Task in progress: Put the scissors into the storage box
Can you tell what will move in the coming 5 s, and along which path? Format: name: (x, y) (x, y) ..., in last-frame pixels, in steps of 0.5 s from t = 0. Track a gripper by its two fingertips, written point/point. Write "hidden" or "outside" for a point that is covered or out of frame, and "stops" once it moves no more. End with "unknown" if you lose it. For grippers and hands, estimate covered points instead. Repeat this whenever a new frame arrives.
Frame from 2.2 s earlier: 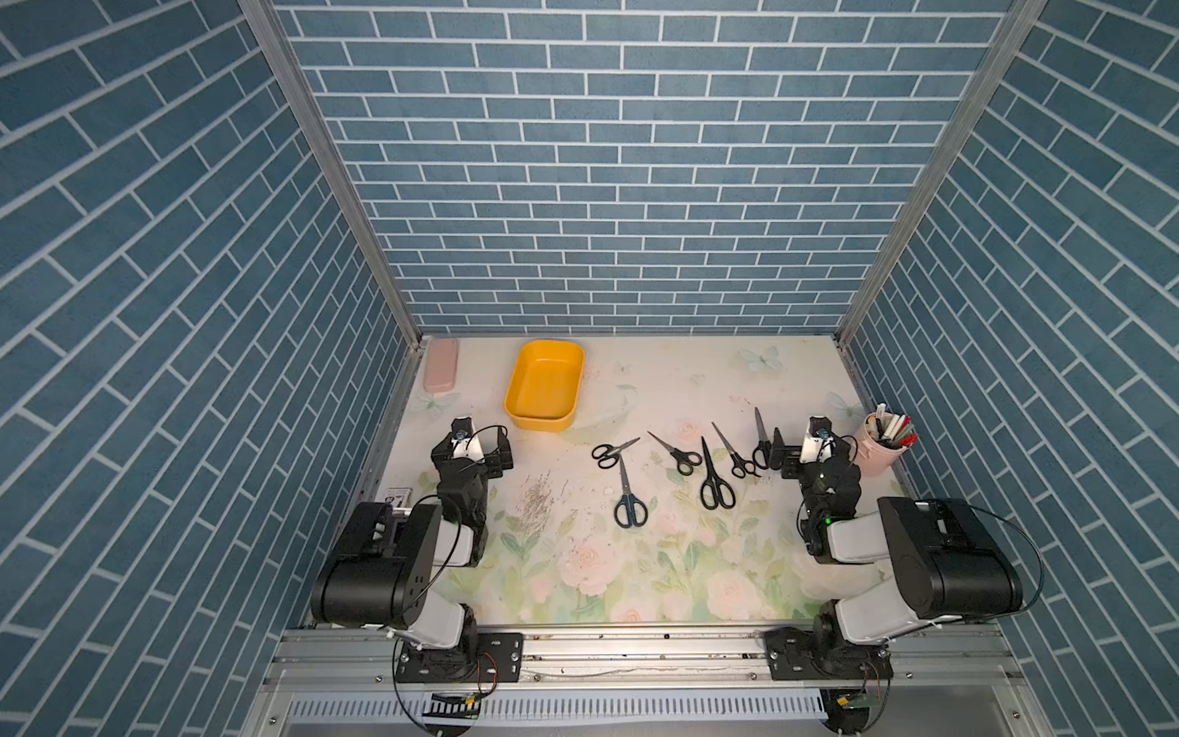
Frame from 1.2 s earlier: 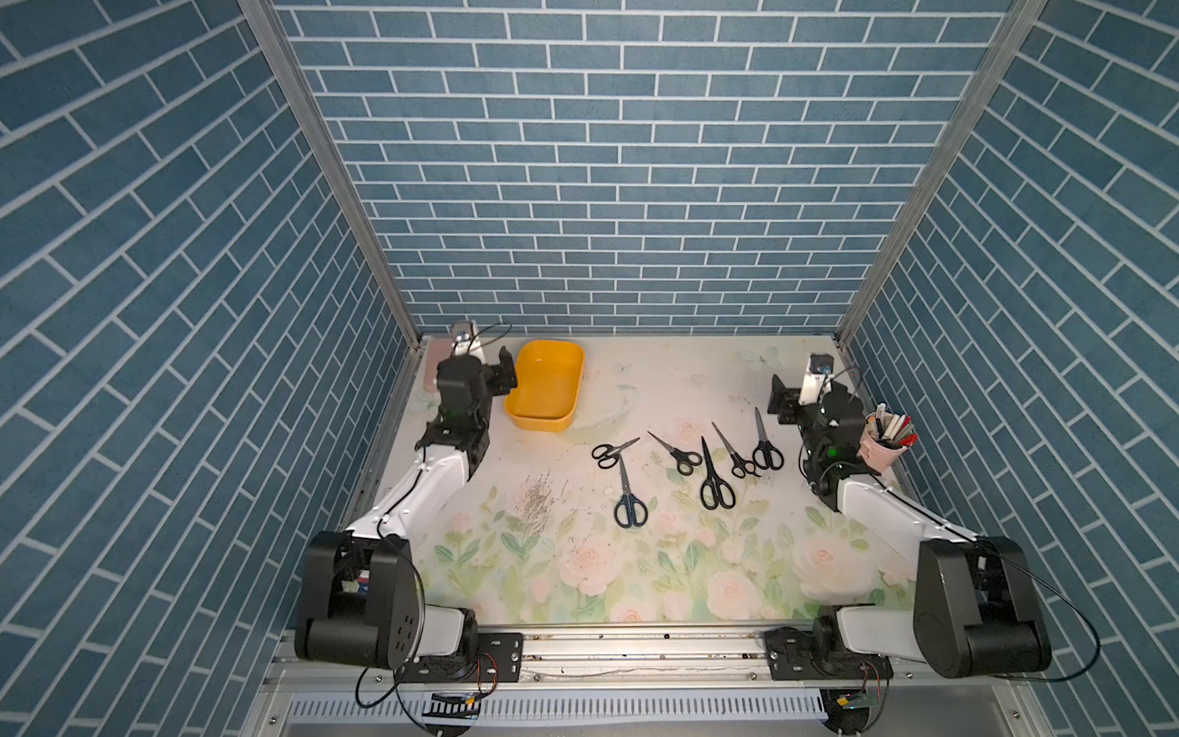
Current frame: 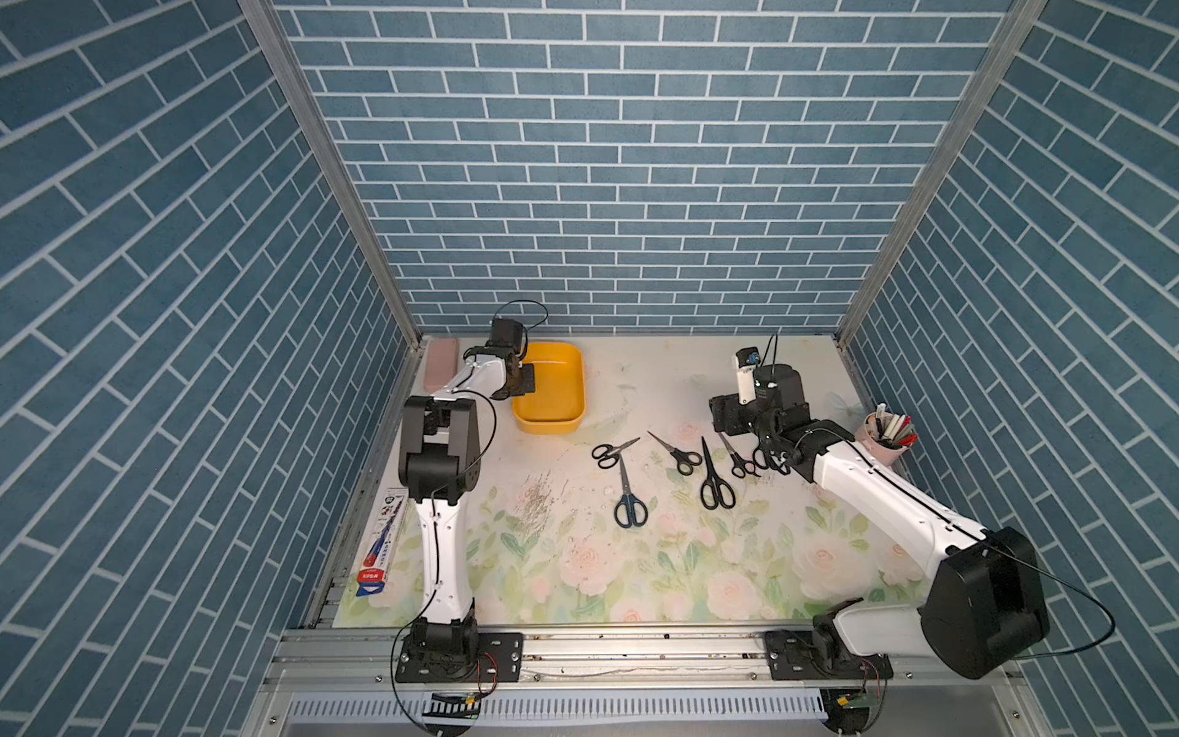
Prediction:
yellow storage box: (549, 387) (536, 453) stops
blue-handled scissors: (628, 497) (628, 497) (628, 497) (628, 497) (628, 496) (632, 489) (649, 475) (580, 415) (564, 439) (552, 470) (551, 472)
left gripper: (512, 389)/(527, 387) (492, 455)/(505, 453) (507, 461)/(518, 459) (504, 453)/(519, 451) (496, 439)/(520, 435) (493, 442)/(517, 438) (490, 454)/(516, 449) (476, 457)/(504, 453) (470, 443)/(499, 441) (465, 428)/(494, 428) (601, 404)/(629, 404)
right gripper: (713, 411)/(735, 424) (639, 472)/(660, 486) (621, 496)/(642, 508) (618, 504)/(638, 515) (617, 509)/(634, 516) (626, 508)/(637, 512) (645, 495)/(656, 498) (583, 437)/(592, 443) (556, 435)/(570, 445) (532, 437)/(550, 451) (709, 396)/(731, 407)

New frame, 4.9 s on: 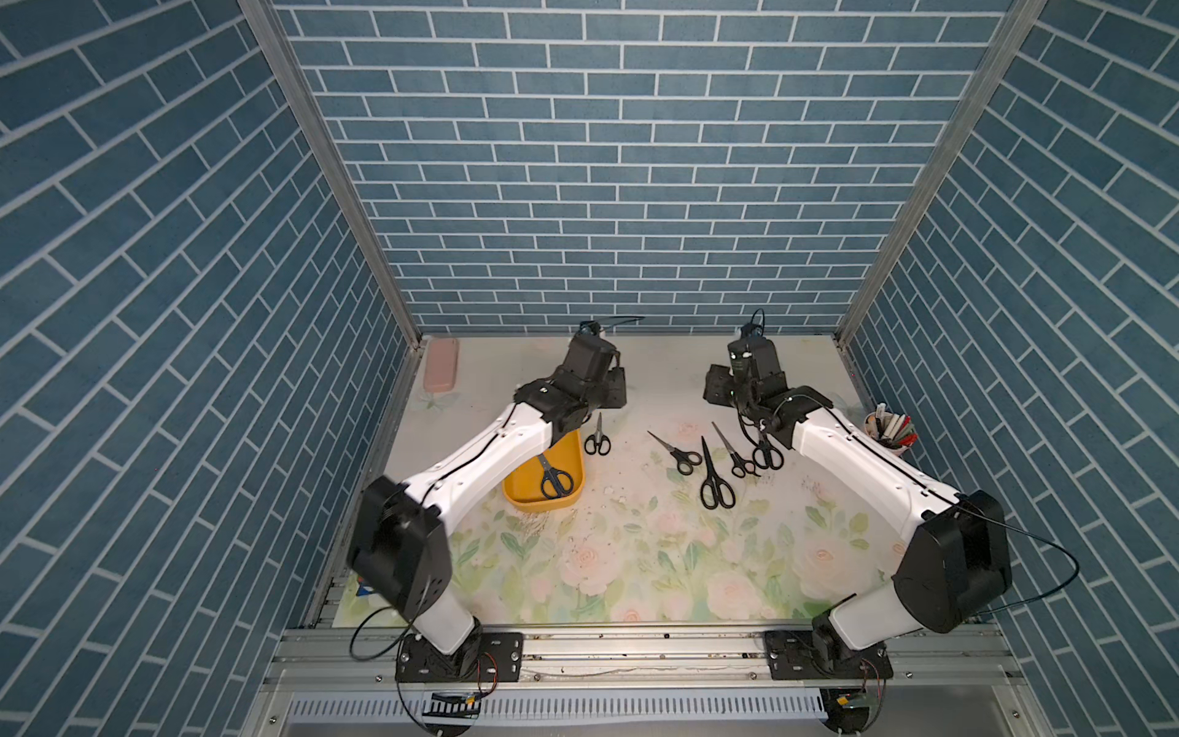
left gripper: (595, 400)/(623, 400) (639, 429)/(669, 431) (593, 433)/(621, 435) (589, 440)/(617, 441) (588, 445)/(615, 447) (588, 448)/(612, 450) (593, 447)/(609, 449) (602, 442)/(615, 444) (602, 433)/(628, 437) stops
right gripper: (707, 389)/(730, 400) (722, 444)/(744, 453) stops

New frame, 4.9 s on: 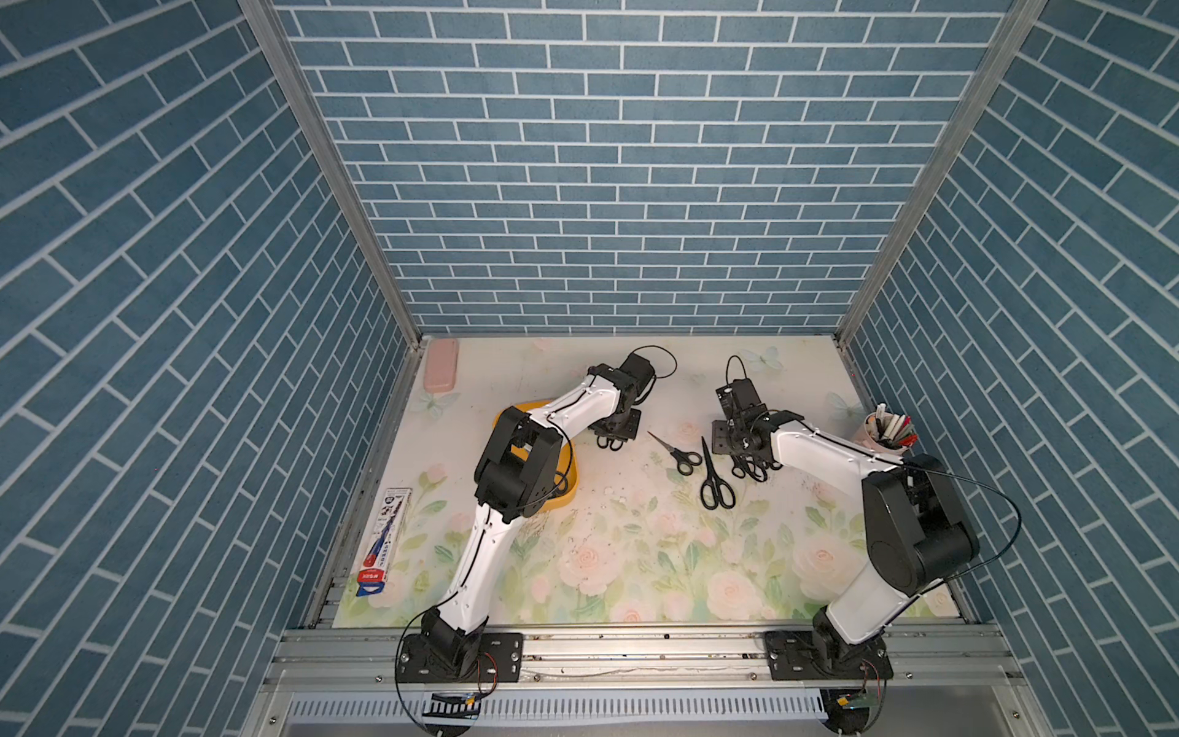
small black-handled scissors: (610, 433) (610, 433) (612, 433) (621, 494) (621, 494) (621, 494) (613, 481) (594, 449) (559, 457) (543, 469) (543, 468)
left gripper: (604, 435)/(630, 439) (606, 437)/(626, 439) (610, 440)/(623, 442) (615, 496)/(628, 501) (612, 492)/(636, 501) (616, 493)/(634, 499) (611, 482)/(622, 486) (592, 452)/(603, 456) (555, 458)/(566, 461) (533, 454)/(552, 455) (523, 444)/(549, 442)
right gripper: (715, 448)/(739, 453) (715, 448)/(739, 453) (715, 448)/(739, 453) (737, 444)/(759, 450) (743, 448)/(765, 454) (746, 450)/(768, 455) (746, 450)/(768, 455) (746, 450)/(768, 455) (719, 456)/(740, 465) (688, 459)/(708, 471) (678, 458)/(698, 470)

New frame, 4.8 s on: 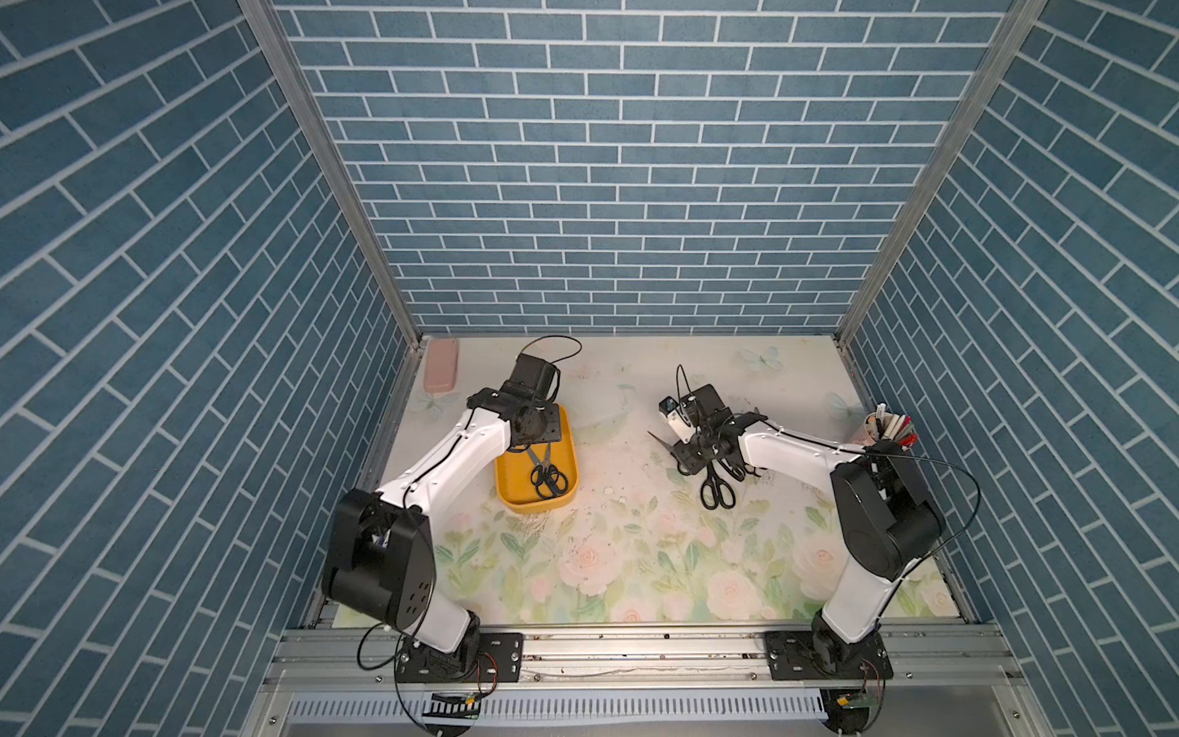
yellow storage box: (536, 455) (536, 455) (536, 455) (536, 455) (536, 455) (536, 455) (536, 455) (564, 447) (592, 439) stops
blue-handled scissors: (545, 472) (545, 472) (545, 472) (545, 472) (545, 472) (545, 472) (545, 472) (570, 464) (596, 456) stops
small black-handled scissors: (543, 468) (543, 468) (543, 468) (543, 468) (543, 468) (543, 468) (543, 468) (570, 460) (598, 451) stops
medium black-handled scissors: (676, 455) (676, 455) (676, 453) (668, 454) (653, 454) (609, 451) (566, 447) (578, 440) (608, 434) stops
left gripper: (531, 439)/(556, 439) (512, 451)/(538, 448) (512, 451)/(538, 448) (510, 449)/(536, 443) (508, 450)/(532, 440) (503, 459)/(521, 450) (498, 468)/(511, 460) (524, 461)/(534, 456) (552, 448)/(563, 446) (545, 434)/(565, 432) (557, 427)/(582, 427)
right gripper: (676, 457)/(696, 470) (682, 459)/(700, 470) (682, 466)/(695, 475) (674, 465)/(685, 473) (662, 461)/(672, 470) (628, 447)/(642, 460) (594, 433)/(612, 450) (646, 460)/(667, 474) (710, 491)/(732, 500) (706, 489)/(727, 496) (707, 489)/(722, 494)

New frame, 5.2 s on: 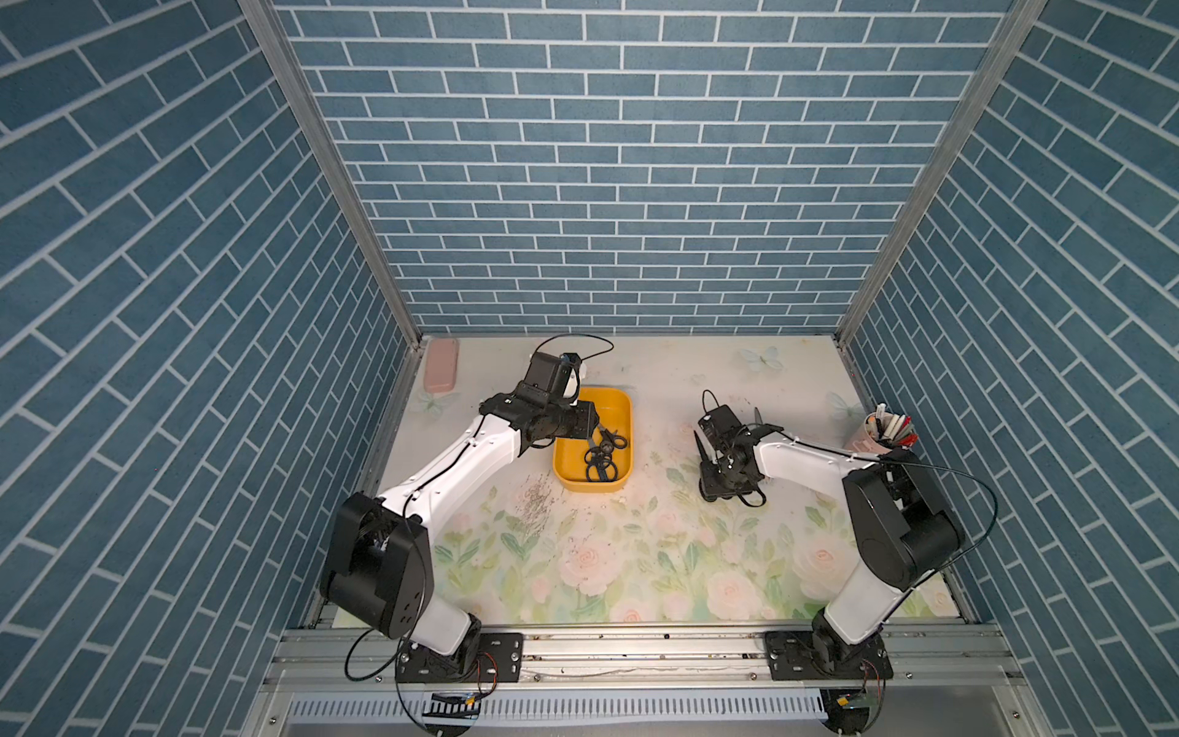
large all-black scissors: (709, 470) (711, 466) (635, 419) (601, 415) (597, 432) (593, 442) hidden hidden (593, 442) stops
left gripper: (569, 431)/(595, 431) (569, 431)/(595, 431) (535, 435)/(557, 425) (519, 438)/(539, 424) (537, 438)/(557, 424) (569, 437)/(588, 422) (653, 478)/(681, 460) stops
right gripper: (707, 490)/(720, 494) (707, 481)/(718, 485) (638, 439)/(647, 444) (605, 434)/(616, 441) (620, 430)/(634, 441) (650, 411)/(669, 426) (733, 453)/(755, 459) (732, 463)/(749, 469) (725, 474)/(738, 481) stops

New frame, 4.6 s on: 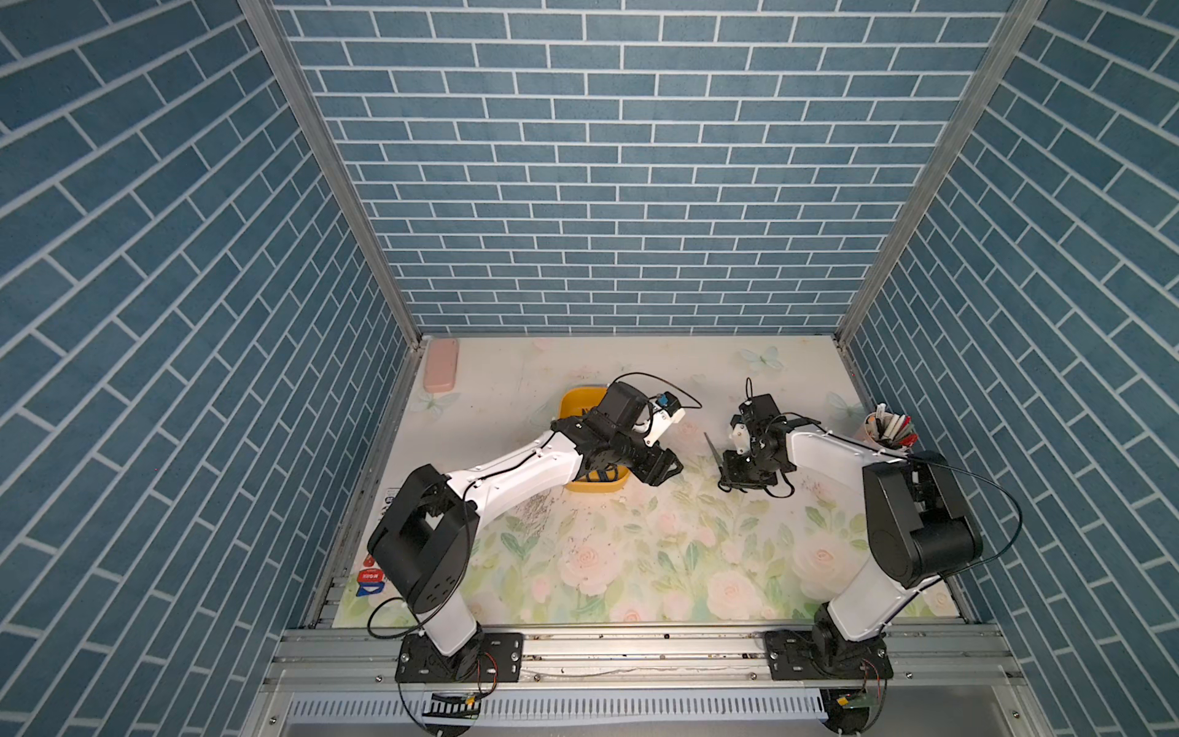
black scissors with yellow accent: (724, 466) (725, 464) (726, 462) (710, 450) (635, 413) (597, 443) (597, 448) hidden hidden hidden hidden
left gripper: (654, 485)/(682, 468) (654, 484)/(681, 467) (653, 483)/(679, 467) (639, 481)/(664, 464) (588, 464)/(608, 445) (571, 460)/(590, 442) (606, 466)/(629, 449) (685, 497)/(718, 486) (685, 495)/(718, 484) (681, 493)/(712, 482) (666, 483)/(695, 466)
right gripper: (724, 477)/(737, 483) (723, 479)/(736, 484) (722, 481)/(735, 484) (707, 468)/(718, 472) (638, 429)/(648, 436) (604, 446)/(619, 456) (657, 428)/(674, 442) (756, 457)/(778, 462) (763, 454)/(784, 460) (764, 450)/(780, 455) (762, 450)/(773, 454)

